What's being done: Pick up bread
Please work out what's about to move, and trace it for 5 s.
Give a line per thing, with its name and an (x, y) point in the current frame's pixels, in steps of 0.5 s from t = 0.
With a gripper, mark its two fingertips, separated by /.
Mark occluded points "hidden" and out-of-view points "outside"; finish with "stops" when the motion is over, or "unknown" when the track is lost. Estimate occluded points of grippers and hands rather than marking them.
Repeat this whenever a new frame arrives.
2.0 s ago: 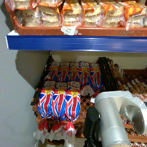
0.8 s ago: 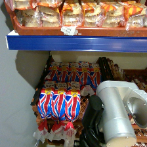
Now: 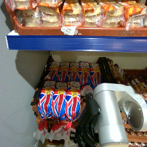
robot gripper: (79, 117)/(99, 118) (76, 115)/(95, 116) (73, 114)/(91, 115) (70, 111)/(88, 112) (67, 109)/(85, 110) (66, 108)/(83, 109) (65, 108)/(82, 109) (65, 108)/(81, 109) stops

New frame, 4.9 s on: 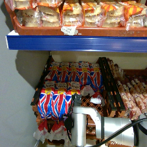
robot gripper: (65, 109)/(81, 110) (66, 109)/(81, 110) (67, 109)/(80, 110) (69, 109)/(79, 110) (70, 109)/(79, 110) (70, 108)/(80, 109) (70, 108)/(80, 109) (71, 107)/(80, 108) (71, 107)/(80, 107) (71, 107)/(80, 108) (71, 108)/(80, 109)

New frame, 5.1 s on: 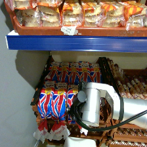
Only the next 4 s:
Union Jack bread bag: (75, 106) (74, 108) (74, 110) (74, 113) (74, 116) (74, 119) (74, 123) (74, 128) (74, 135)
robot gripper: (71, 109)/(80, 110) (70, 111)/(80, 112) (70, 113)/(80, 114) (70, 115)/(80, 116) (70, 118)/(80, 119) (69, 121)/(80, 122) (69, 125)/(81, 126) (69, 130)/(81, 131) (69, 136)/(81, 137)

